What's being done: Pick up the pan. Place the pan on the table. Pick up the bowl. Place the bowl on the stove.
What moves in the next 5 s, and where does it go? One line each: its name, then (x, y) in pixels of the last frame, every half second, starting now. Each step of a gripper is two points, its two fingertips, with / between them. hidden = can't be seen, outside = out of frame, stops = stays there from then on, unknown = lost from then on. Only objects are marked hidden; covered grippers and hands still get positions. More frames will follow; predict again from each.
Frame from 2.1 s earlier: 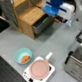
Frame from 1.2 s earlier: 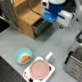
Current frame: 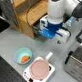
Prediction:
pink pan with white handle: (40, 68) (40, 68) (40, 68) (40, 68) (40, 68) (40, 68) (40, 68) (39, 67) (38, 65) (39, 62) (42, 57)
gripper: (48, 36)/(58, 42) (48, 40)/(57, 46) (46, 46)/(55, 52) (46, 48)/(54, 55) (45, 52)/(53, 59) (45, 53)/(53, 60) (45, 54)/(52, 60) (47, 56)/(50, 57) (48, 54)/(50, 56) (48, 51)/(50, 52) (50, 45)/(52, 47)

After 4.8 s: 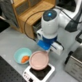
pink pan with white handle: (40, 59) (45, 53) (50, 48) (50, 46) (50, 47) (49, 49) stops
gripper: (49, 48)/(51, 49) (53, 41)/(55, 43) (57, 37)/(59, 38) (57, 35)/(59, 36) (56, 37)/(58, 39) (55, 40)/(57, 41) (54, 39)/(58, 41) (52, 38)/(60, 42) (52, 35)/(61, 40) (50, 32)/(59, 37) (48, 26)/(58, 31)

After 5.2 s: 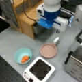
teal bowl: (23, 56) (23, 56) (23, 56) (23, 56) (23, 56) (23, 56) (23, 56) (23, 56) (23, 56) (24, 56) (25, 56)
orange toy carrot: (25, 59) (25, 59) (25, 59) (25, 59) (25, 59) (25, 59) (25, 59) (25, 59) (25, 59) (25, 59) (25, 56)
gripper: (47, 26)/(57, 31) (39, 26)/(49, 31) (27, 30)/(36, 35) (20, 34)/(29, 40) (17, 37)/(24, 43) (17, 42)/(24, 48) (18, 44)/(24, 50) (18, 47)/(25, 53) (18, 47)/(25, 53) (19, 48)/(24, 53) (21, 50)/(22, 51)

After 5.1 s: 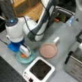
teal bowl: (25, 56) (26, 56) (26, 54) (27, 53) (28, 51) (29, 52) (32, 56) (33, 60) (35, 63) (36, 65) (38, 66)
orange toy carrot: (25, 55) (26, 54) (27, 53) (28, 51) (29, 50) (31, 50) (34, 54) (36, 58) (37, 61) (39, 63) (41, 64)
gripper: (21, 51)/(22, 51) (21, 51)/(22, 51) (20, 49)/(21, 49) (21, 48)/(21, 48) (23, 46)/(23, 46) (24, 47)/(24, 47) (28, 51)/(28, 52) (30, 55)/(30, 55) (30, 56)/(31, 56) (32, 59)/(32, 59) (34, 60)/(34, 60)

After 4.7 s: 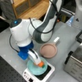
teal bowl: (37, 66) (39, 66) (40, 66) stops
orange toy carrot: (39, 64) (41, 64) (43, 64) stops
gripper: (33, 59)/(33, 60) (34, 60)/(34, 60) (35, 60)/(36, 61) (33, 58)/(39, 64) (32, 57)/(39, 63) (33, 54)/(40, 60) (36, 50)/(44, 56) (42, 42)/(51, 47) (52, 33)/(60, 38) (59, 26)/(67, 31) (58, 28)/(66, 32)

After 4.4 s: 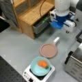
pink pan with white handle: (49, 50) (49, 50) (49, 50) (49, 50) (49, 50) (49, 50) (49, 49) (49, 49) (48, 48) (48, 47) (48, 45)
gripper: (59, 27)/(67, 31) (59, 27)/(67, 32) (56, 32)/(63, 37) (54, 35)/(61, 40) (53, 36)/(60, 41) (52, 37)/(59, 43) (52, 37)/(59, 43) (54, 38)/(59, 42) (55, 40)/(57, 41) (55, 39)/(57, 41) (56, 36)/(58, 37)

